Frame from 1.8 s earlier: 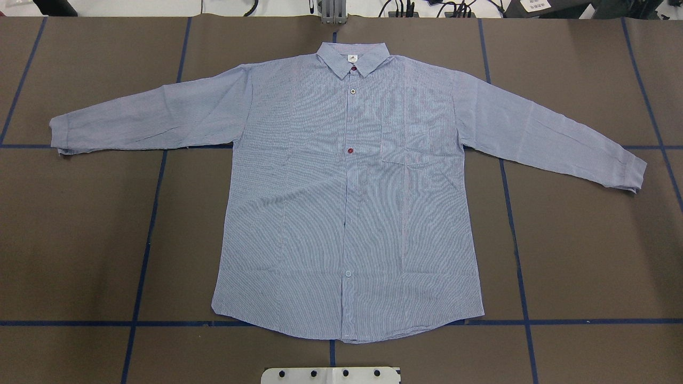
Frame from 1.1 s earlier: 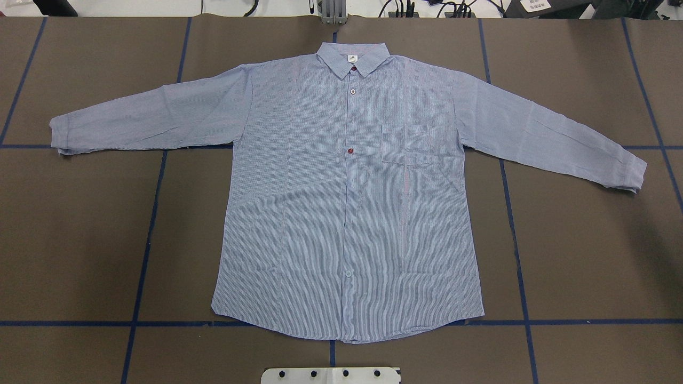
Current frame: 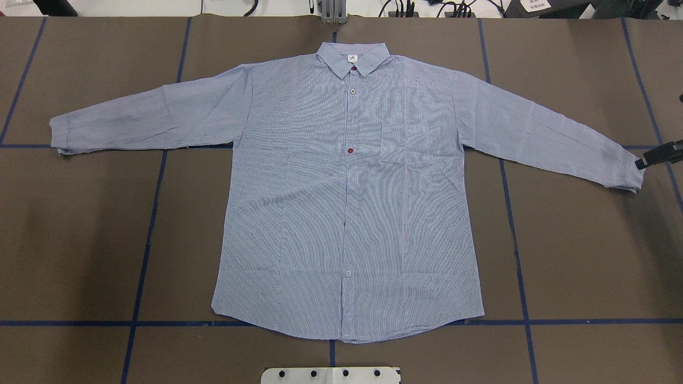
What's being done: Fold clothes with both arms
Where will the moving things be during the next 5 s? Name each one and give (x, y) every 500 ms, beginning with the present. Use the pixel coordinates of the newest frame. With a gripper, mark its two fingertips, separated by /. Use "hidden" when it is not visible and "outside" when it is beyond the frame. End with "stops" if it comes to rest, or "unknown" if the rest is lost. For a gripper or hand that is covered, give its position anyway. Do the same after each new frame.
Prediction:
blue striped shirt: (348, 186) (348, 186) (348, 186) (348, 186) (348, 186) (347, 185) (345, 184) (342, 183) (336, 183) (331, 186) (329, 187)
robot's right gripper: (638, 165)/(669, 160) (623, 174)/(653, 167) (624, 179)/(652, 173) (624, 179)/(640, 176) (628, 167)/(636, 165) (636, 152)/(637, 152) (618, 120)/(619, 120) (567, 56)/(567, 56) (493, 3)/(493, 3) (419, 15)/(420, 15) (384, 13)/(385, 13)

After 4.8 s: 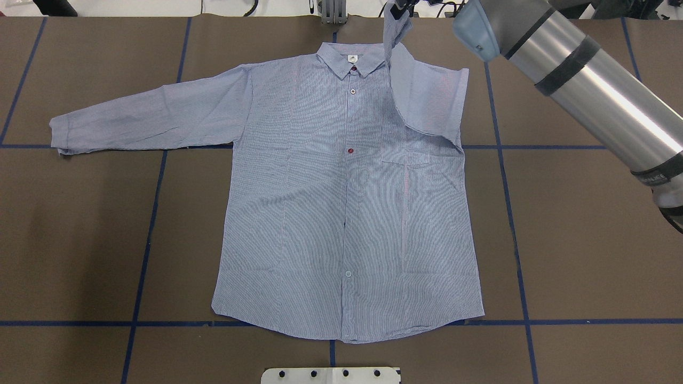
robot's left gripper: outside outside outside outside outside outside outside outside/(16, 127) (13, 115)/(52, 115) (31, 124)/(66, 124) (38, 131)/(68, 131)
robot's right gripper: (394, 15)/(395, 15) (375, 15)/(376, 14) (347, 43)/(348, 43) (321, 75)/(321, 74) (301, 89)/(302, 88) (278, 98)/(294, 90) (260, 94)/(298, 83) (312, 74)/(355, 68) (392, 76)/(437, 67) (431, 83)/(477, 71) (435, 86)/(480, 74)

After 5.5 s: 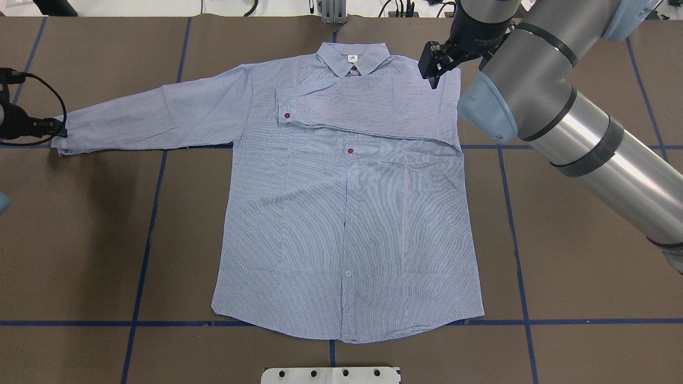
blue striped shirt: (328, 190) (328, 190) (328, 190) (328, 190) (328, 189) (328, 189) (330, 187) (336, 188) (345, 193) stops
robot's left gripper: (40, 133)/(64, 134) (45, 135)/(67, 135) (52, 138)/(69, 138) (58, 138)/(69, 138) (67, 133)/(67, 133) (57, 104)/(58, 104) (74, 36)/(75, 36) (152, 21)/(153, 20) (282, 39)/(283, 39) (320, 38)/(321, 38) (336, 58)/(336, 57)
robot's right gripper: (434, 85)/(480, 73) (435, 85)/(480, 74) (437, 87)/(482, 75) (437, 87)/(483, 76) (439, 88)/(484, 77) (478, 93)/(525, 83) (555, 117)/(603, 108) (629, 132)/(676, 120) (634, 135)/(680, 124) stops

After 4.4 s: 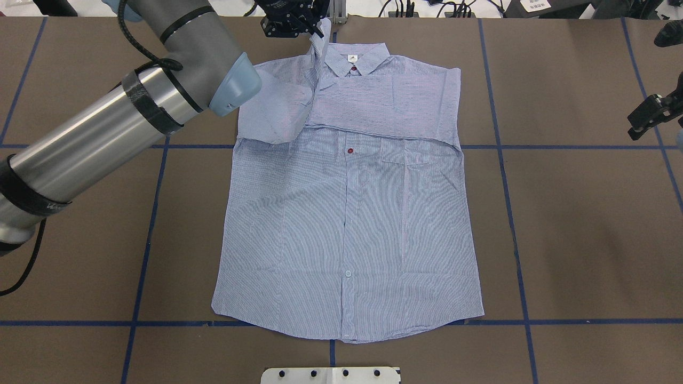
robot's left gripper: (318, 36)/(319, 36) (328, 51)/(329, 51) (358, 96)/(358, 95) (377, 139)/(378, 138) (387, 150)/(398, 145) (385, 156)/(422, 143) (343, 155)/(380, 141) (285, 156)/(326, 145) (273, 156)/(314, 144) stops
robot's right gripper: (634, 136)/(680, 126) (634, 137)/(680, 127) (634, 138)/(680, 128) (631, 137)/(677, 128) (628, 135)/(673, 125) (617, 131)/(661, 123) (571, 139)/(613, 137) (510, 188)/(550, 191) (468, 256)/(508, 257) (460, 300)/(500, 298) (464, 312)/(500, 310)

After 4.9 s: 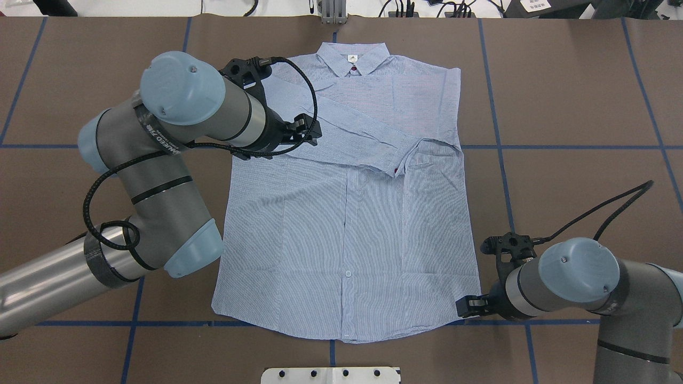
robot's left gripper: (272, 153)/(313, 141) (271, 151)/(312, 139) (270, 149)/(310, 137) (267, 149)/(308, 136) (266, 149)/(307, 137) (266, 148)/(307, 136) (265, 149)/(306, 137) (263, 147)/(304, 135) (255, 154)/(295, 141) (215, 215)/(255, 207) (203, 273)/(239, 266)
robot's right gripper: (463, 311)/(500, 309) (463, 313)/(496, 311) (464, 314)/(493, 312) (463, 313)/(487, 311) (467, 313)/(490, 311) (469, 313)/(488, 312) (472, 312)/(484, 312) (477, 312)/(477, 312) (473, 311)/(474, 311) (469, 309)/(469, 309) (467, 305)/(467, 305)

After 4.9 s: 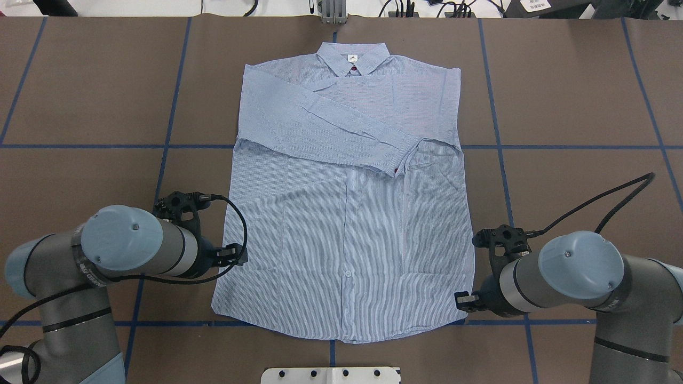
blue striped shirt: (348, 197) (348, 197) (348, 197) (348, 197) (348, 197) (348, 197) (348, 197) (348, 197) (348, 198) (346, 215) (342, 233)
robot's left gripper: (203, 267)/(241, 261) (206, 294)/(238, 289) (211, 302)/(231, 298) (204, 303)/(223, 300) (208, 303)/(224, 300) (207, 304)/(224, 301) (207, 306)/(223, 303) (216, 305)/(217, 305) (217, 304)/(218, 304) (210, 317)/(211, 317) (200, 356)/(201, 356)
robot's right gripper: (467, 306)/(468, 306) (466, 302)/(467, 302) (467, 299)/(467, 299) (467, 298)/(468, 298) (470, 298)/(471, 298) (471, 298)/(471, 298) (471, 298)/(471, 298) (471, 297)/(472, 297) (473, 295)/(474, 295) (481, 311)/(482, 311) (486, 334)/(486, 334)

